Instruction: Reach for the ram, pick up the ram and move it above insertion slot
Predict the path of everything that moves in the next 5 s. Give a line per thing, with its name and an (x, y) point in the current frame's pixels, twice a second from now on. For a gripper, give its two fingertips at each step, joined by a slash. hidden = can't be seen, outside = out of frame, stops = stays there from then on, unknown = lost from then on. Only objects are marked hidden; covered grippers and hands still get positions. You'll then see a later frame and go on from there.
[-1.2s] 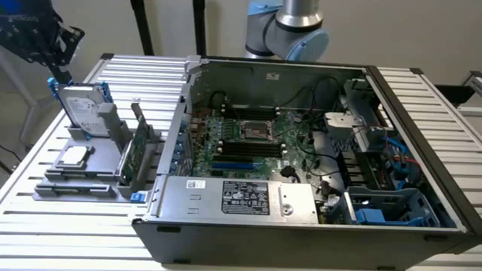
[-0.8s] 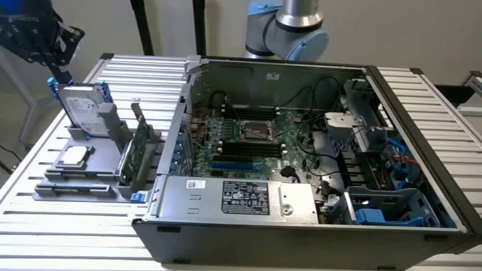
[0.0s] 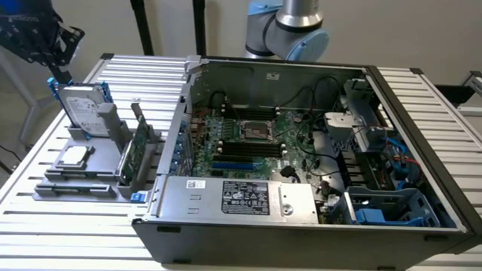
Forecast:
gripper: (67, 81)/(67, 81) (65, 84)/(65, 84) (59, 93)/(59, 93) (51, 102)/(51, 102) (42, 111)/(41, 111) (41, 113)/(40, 113) stops

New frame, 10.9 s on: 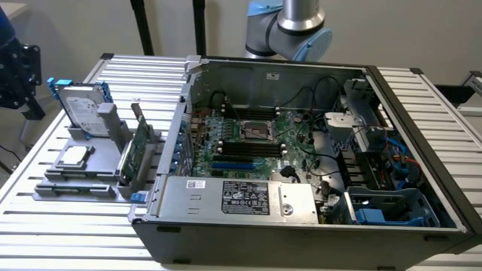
gripper: (39, 118)/(38, 118) (39, 119)/(39, 119) (40, 118)/(39, 119) (43, 113)/(35, 125) (46, 116)/(36, 131) (48, 122)/(38, 137) (49, 127)/(41, 142) (50, 133)/(42, 148) (50, 141)/(41, 157) (56, 145)/(48, 161) (60, 149)/(52, 165)

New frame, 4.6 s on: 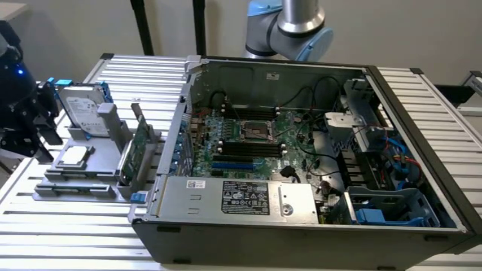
gripper: (57, 146)/(49, 162) (61, 149)/(52, 165) (64, 152)/(55, 168) (66, 156)/(57, 171) (69, 159)/(60, 174) (70, 162)/(62, 177) (72, 165)/(64, 180) (73, 168)/(65, 183) (75, 171)/(67, 186) (76, 173)/(68, 188) (78, 176)/(70, 191)

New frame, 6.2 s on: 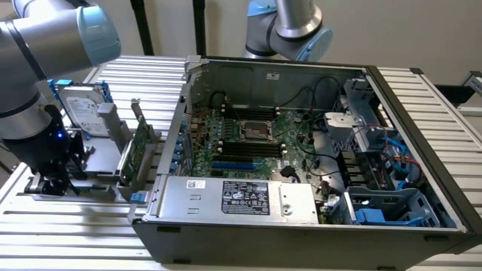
gripper: (81, 182)/(74, 197) (82, 183)/(74, 198) (81, 185)/(76, 196) (80, 187)/(77, 195) (79, 189)/(78, 192) (79, 190)/(78, 191) (79, 190)/(79, 191) (79, 190)/(79, 191) (79, 189)/(78, 191) (78, 188)/(77, 189) (76, 184)/(75, 186)

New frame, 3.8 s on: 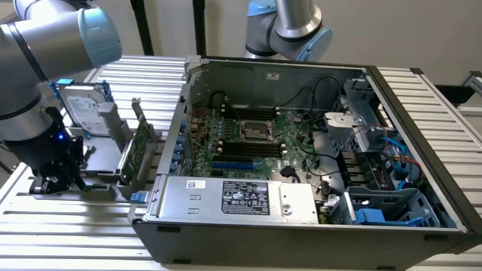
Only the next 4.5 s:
green RAM stick: (75, 187) (74, 186) (72, 183) (68, 177) (66, 171) (69, 165) (75, 156) (83, 147) (90, 138) (97, 129)
gripper: (79, 190)/(78, 191) (78, 188)/(78, 190) (77, 186)/(76, 188) (74, 180)/(73, 182) (71, 173)/(70, 175) (75, 166)/(74, 167) (81, 158)/(80, 159) (88, 148)/(87, 150) (97, 139)/(96, 140) (107, 129)/(106, 130)

